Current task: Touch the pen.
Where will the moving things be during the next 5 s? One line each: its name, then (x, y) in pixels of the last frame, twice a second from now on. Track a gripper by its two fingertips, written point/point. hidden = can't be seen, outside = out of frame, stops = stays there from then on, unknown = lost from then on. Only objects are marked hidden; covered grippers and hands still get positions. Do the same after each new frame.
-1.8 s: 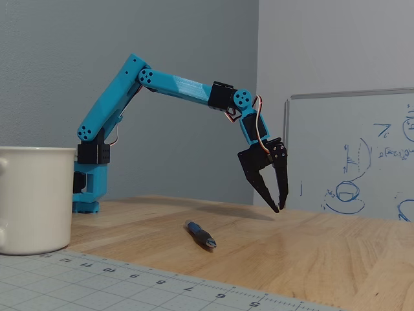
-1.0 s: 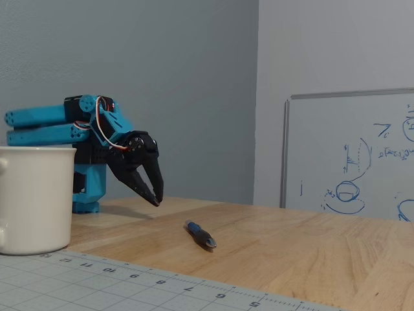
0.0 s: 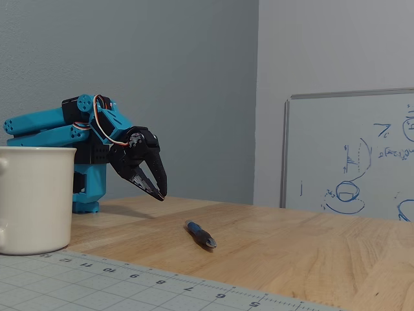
black robot gripper: (162, 200)/(164, 196) (162, 200)/(164, 196) (178, 160)/(180, 156) (225, 167)/(228, 163) (222, 205)/(225, 201) (221, 234)/(225, 231) (228, 216)/(232, 213) (202, 217)/(206, 215) (196, 225)/(200, 223) (195, 226)/(199, 224) (192, 234)/(196, 232)

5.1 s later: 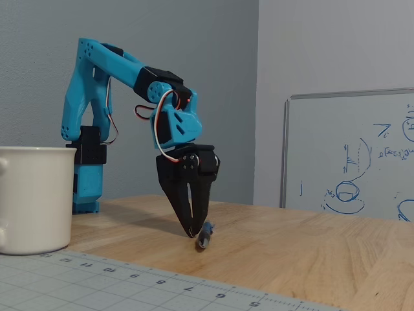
blue and black pen: (206, 235) (206, 235) (210, 235) (213, 235) (213, 235) (209, 234) (190, 232) stops
black robot gripper: (191, 236)/(195, 235) (204, 215)/(208, 213) (203, 229)/(208, 227) (210, 232)/(214, 230) (217, 227)/(220, 224) (221, 230)/(225, 227) (216, 235)/(221, 232) (206, 229)/(210, 226) (199, 226)/(203, 223) (196, 226)/(201, 224) (195, 223)/(199, 222)

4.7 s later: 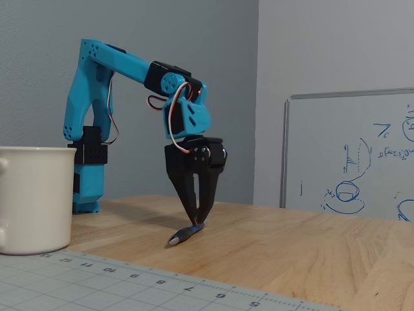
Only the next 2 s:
black robot gripper: (195, 226)/(200, 224) (194, 222)/(199, 220) (193, 217)/(198, 215) (192, 218)/(197, 216) (189, 224)/(194, 222)

